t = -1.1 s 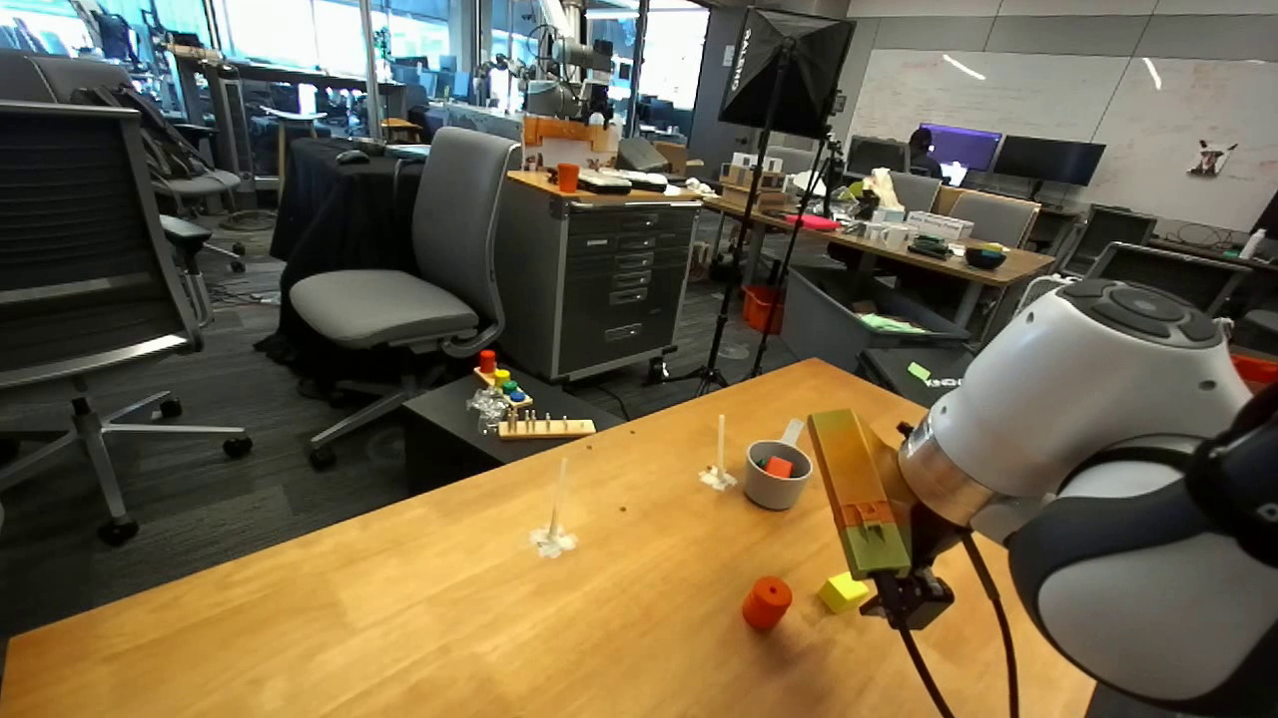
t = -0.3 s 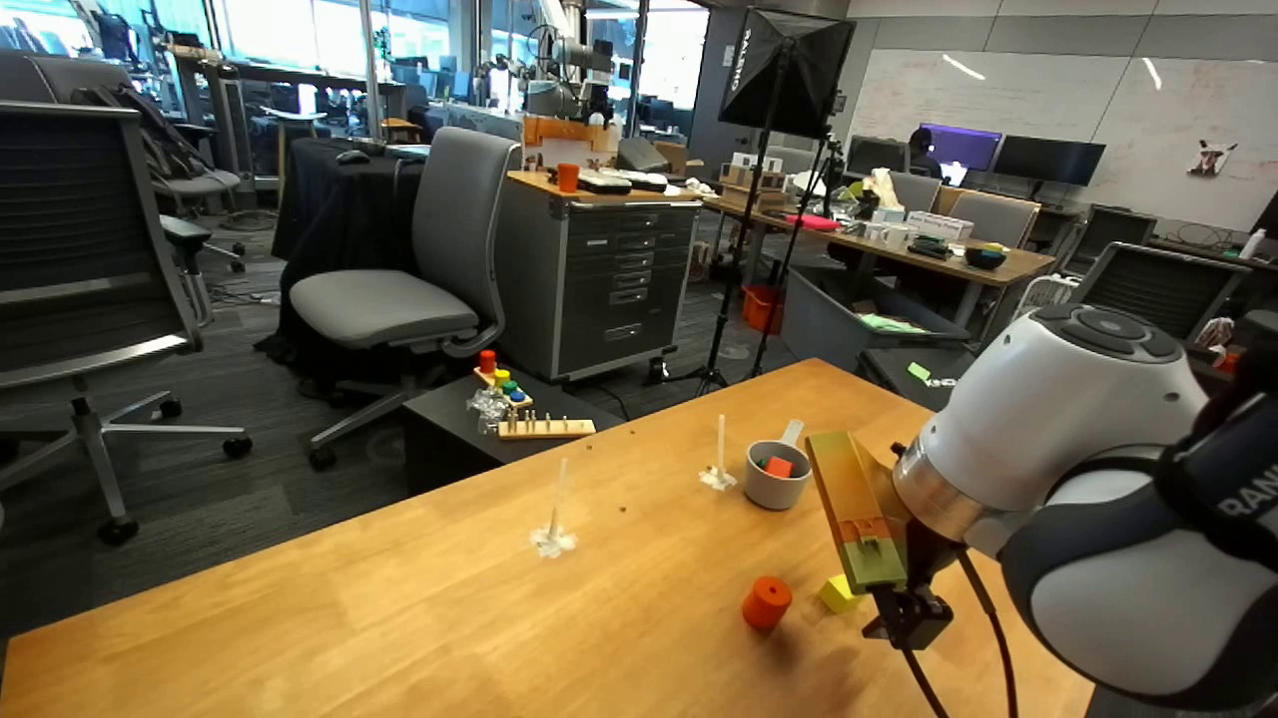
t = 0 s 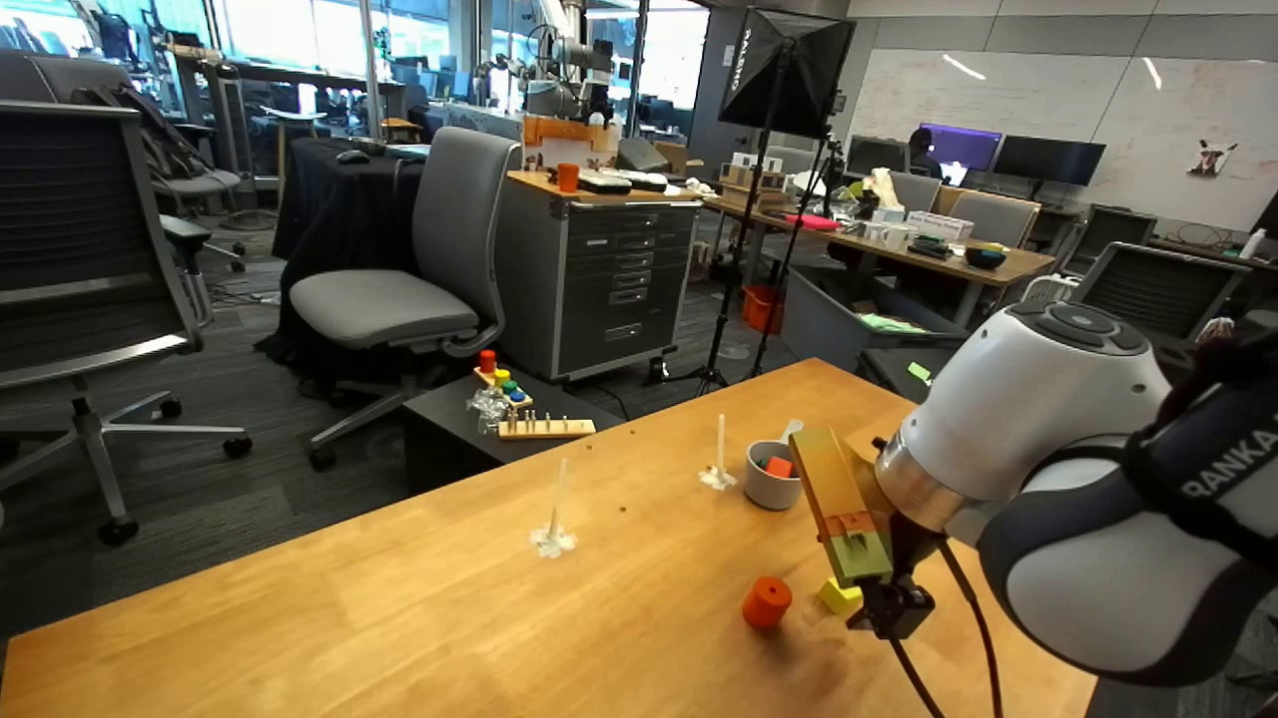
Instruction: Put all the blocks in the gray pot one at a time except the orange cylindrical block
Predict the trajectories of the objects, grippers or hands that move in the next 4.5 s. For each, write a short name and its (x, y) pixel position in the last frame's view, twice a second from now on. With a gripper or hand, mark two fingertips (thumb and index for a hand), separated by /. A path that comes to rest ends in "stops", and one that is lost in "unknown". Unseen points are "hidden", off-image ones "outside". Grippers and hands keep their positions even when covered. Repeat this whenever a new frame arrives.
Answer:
yellow block: (845, 592) (845, 592) hidden hidden hidden hidden hidden hidden hidden (783, 453)
human hand: outside outside outside outside outside (1261, 529)/(1242, 541) (1239, 542)/(1208, 553) (1242, 553)/(1211, 554) (1246, 565)/(1214, 555) (1248, 572)/(1216, 556)
gripper: (854, 626)/(824, 545) (830, 620)/(811, 572) (828, 609)/(817, 582) (834, 548)/(824, 523) (838, 468)/(830, 444) (823, 398)/(819, 376) (792, 390)/(790, 369) (776, 411)/(773, 390) (761, 435)/(759, 415) (758, 453)/(753, 404)

